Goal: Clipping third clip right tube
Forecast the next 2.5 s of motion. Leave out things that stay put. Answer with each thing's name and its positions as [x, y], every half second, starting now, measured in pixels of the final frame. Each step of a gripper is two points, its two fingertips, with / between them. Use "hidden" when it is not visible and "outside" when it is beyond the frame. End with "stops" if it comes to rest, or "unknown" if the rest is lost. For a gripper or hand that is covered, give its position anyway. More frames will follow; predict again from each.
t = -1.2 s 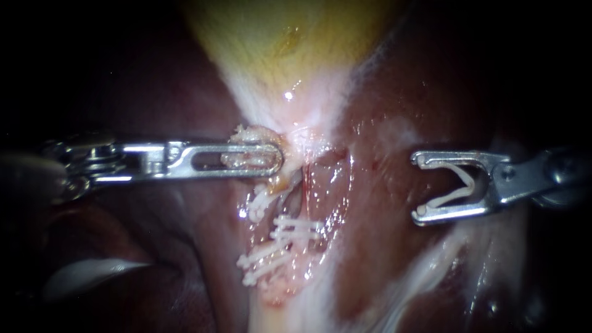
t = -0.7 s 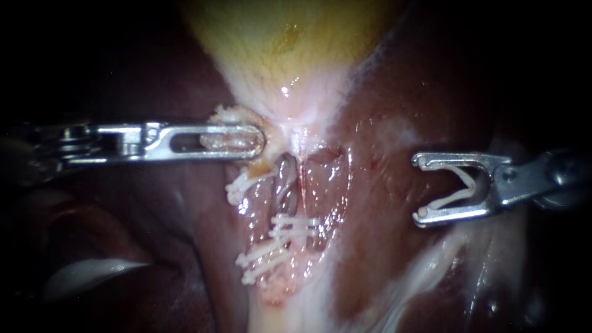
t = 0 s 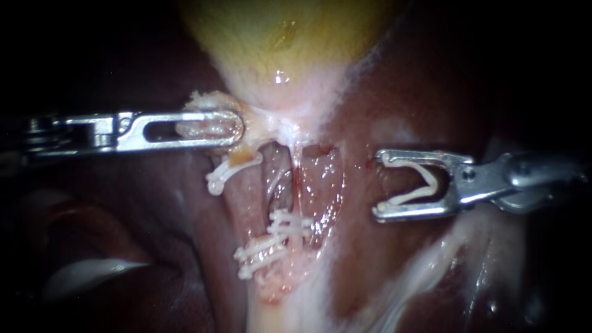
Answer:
white surgical clip: [410, 183] [364, 179] [318, 176] [306, 176] [299, 175] [297, 173]
right gripper: [376, 156]/[374, 214] [335, 156]/[327, 205] [294, 155]/[281, 196] [280, 156]/[271, 196] [271, 158]/[265, 194] [267, 162]/[262, 187]

